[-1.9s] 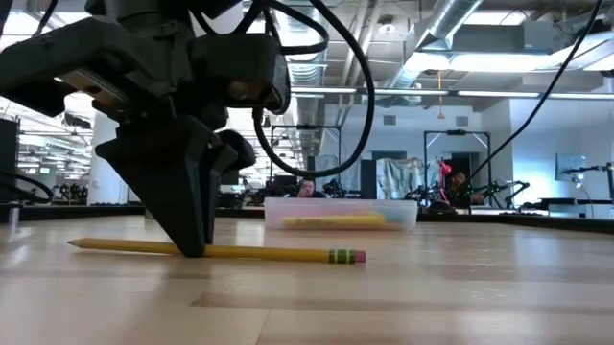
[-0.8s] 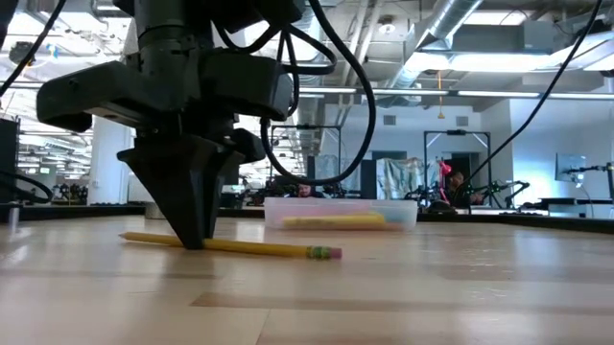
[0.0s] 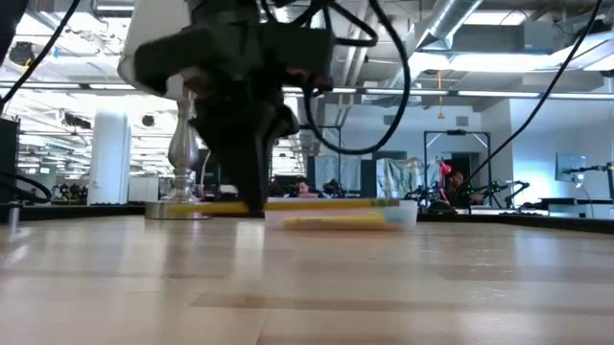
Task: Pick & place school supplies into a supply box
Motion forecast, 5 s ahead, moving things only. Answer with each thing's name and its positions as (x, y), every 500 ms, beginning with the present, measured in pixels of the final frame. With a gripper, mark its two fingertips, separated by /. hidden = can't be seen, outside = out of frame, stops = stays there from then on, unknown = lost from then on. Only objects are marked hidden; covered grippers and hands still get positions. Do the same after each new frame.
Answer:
yellow pencil: (283, 205) (332, 151) (321, 166) hidden hidden hidden hidden hidden hidden hidden hidden
robot's left gripper: (254, 211)/(254, 211) (323, 152)/(323, 152) (319, 167)/(319, 167) (335, 195)/(336, 195) (332, 191)/(340, 189) (344, 123)/(353, 115) outside outside outside (150, 50)/(143, 44) (43, 44)/(30, 33)
robot's right gripper: outside outside outside outside outside outside outside outside (400, 23)/(407, 23) (329, 83)/(339, 86) (317, 164)/(329, 165)

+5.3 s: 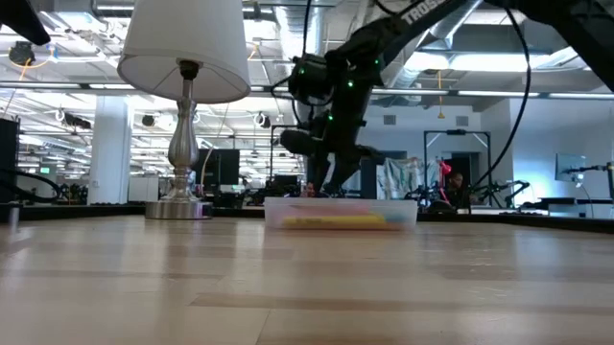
clear supply box with pink lid: (341, 214) (341, 214) (342, 215) (334, 220) (326, 225) stops
robot's left gripper: (43, 42)/(31, 30) (44, 43)/(33, 30) (51, 40)/(41, 28) (63, 42)/(56, 33) (98, 54)/(93, 53) (119, 60)/(118, 64) (131, 86)/(129, 88) (158, 147)/(147, 150) (183, 170)/(167, 169) (191, 204)/(173, 207) (194, 210)/(176, 214)
robot's right gripper: (315, 190)/(327, 191) (317, 198)/(328, 199) (316, 200)/(327, 201) (307, 201)/(317, 200) (307, 201)/(314, 201) (308, 198)/(310, 197) (294, 89)/(299, 96) (416, 59)/(415, 67) (588, 79)/(578, 91) (605, 190)/(594, 192) (532, 247)/(528, 242)

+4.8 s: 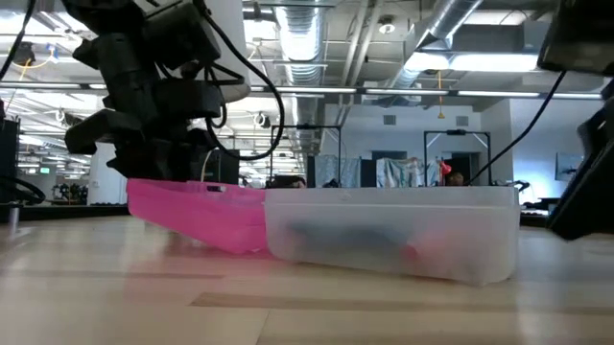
clear supply box with pink lid: (329, 230) (320, 229) (322, 224) (329, 214) (334, 202) (323, 211) (326, 204) (326, 174) (311, 163) (304, 172) (303, 195)
robot's left gripper: (196, 209)/(179, 213) (190, 215)/(170, 218) (212, 220)/(194, 223) (223, 204)/(206, 205) (222, 195)/(206, 194) (222, 173)/(210, 172) (226, 169)/(214, 167) (275, 105)/(265, 99) (298, 78)/(289, 70) (295, 122)/(283, 113) (298, 123)/(289, 113)
robot's right gripper: (558, 230)/(553, 227) (499, 251)/(498, 246) (496, 253)/(494, 249) (497, 254)/(495, 249) (500, 255)/(498, 250) (500, 255)/(498, 250) (500, 255)/(498, 250) (477, 249)/(475, 244) (456, 240)/(456, 236) (410, 229)/(412, 227) (423, 178)/(424, 180)

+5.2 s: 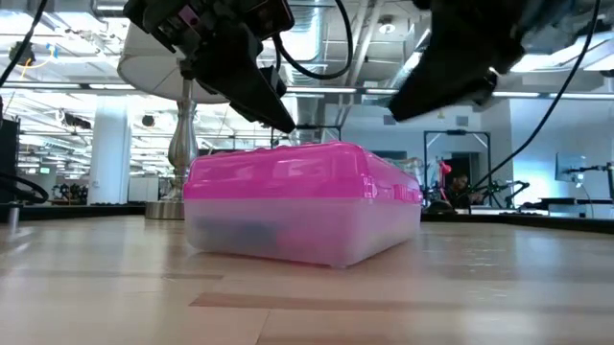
clear supply box with pink lid: (302, 204) (302, 205) (300, 206) (301, 206) (300, 206) (303, 206) (354, 206) (349, 205) stops
robot's left gripper: (295, 126)/(286, 116) (285, 138)/(278, 130) (265, 156)/(257, 151) (240, 171)/(229, 165) (227, 185)/(215, 179) (246, 166)/(238, 159) (256, 189)/(249, 184) (231, 215)/(224, 217) (263, 204)/(260, 204) (271, 202)/(270, 203) (274, 200)/(274, 200)
robot's right gripper: (394, 117)/(398, 123) (362, 165)/(366, 170) (366, 142)/(368, 146) (445, 168)/(445, 171) (415, 178)/(417, 179) (390, 187)/(393, 187) (388, 192)/(391, 191) (418, 197)/(419, 196) (419, 193)/(420, 193) (419, 197)/(421, 197) (422, 199)/(423, 198)

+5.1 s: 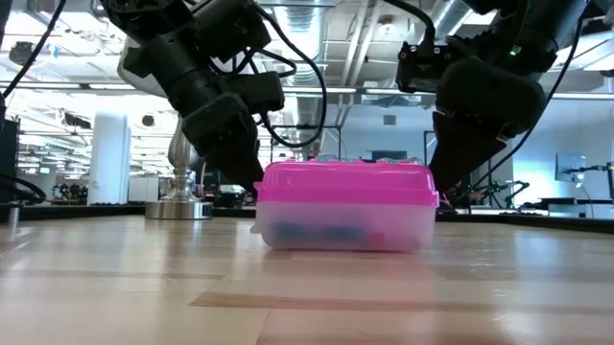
robot's left gripper: (274, 200)/(274, 200) (275, 200)/(275, 199) (275, 200)/(274, 199) (270, 201)/(270, 201) (297, 119)/(297, 115) (287, 32)/(290, 24) outside outside outside outside (159, 35)/(152, 21)
robot's right gripper: (423, 199)/(424, 198) (419, 200)/(420, 199) (424, 202)/(425, 200) (435, 199)/(435, 197) (427, 107)/(427, 110) (434, 20)/(434, 30) outside outside/(479, 6) outside/(515, 9) (510, 35)/(502, 47) (502, 49)/(495, 60)

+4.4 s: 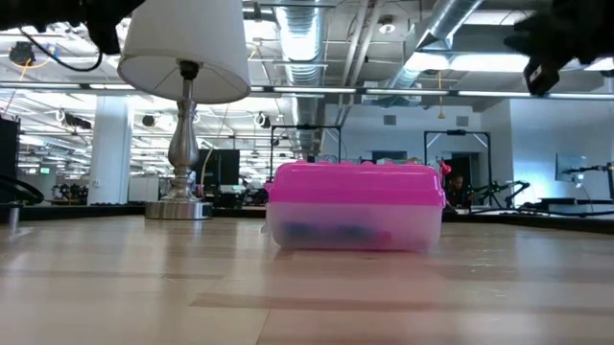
robot's left gripper: outside (158, 31)/(152, 18) (163, 55)/(158, 42) (165, 87)/(163, 74) (166, 91)/(165, 78) (164, 82)/(159, 72) (162, 78)/(155, 72) stops
robot's right gripper: (515, 24)/(505, 36) (502, 48)/(495, 59) (504, 63)/(497, 73) (492, 76)/(489, 86) (502, 122)/(502, 130) (502, 92)/(497, 98) (497, 75)/(489, 81) (498, 78)/(488, 85) stops

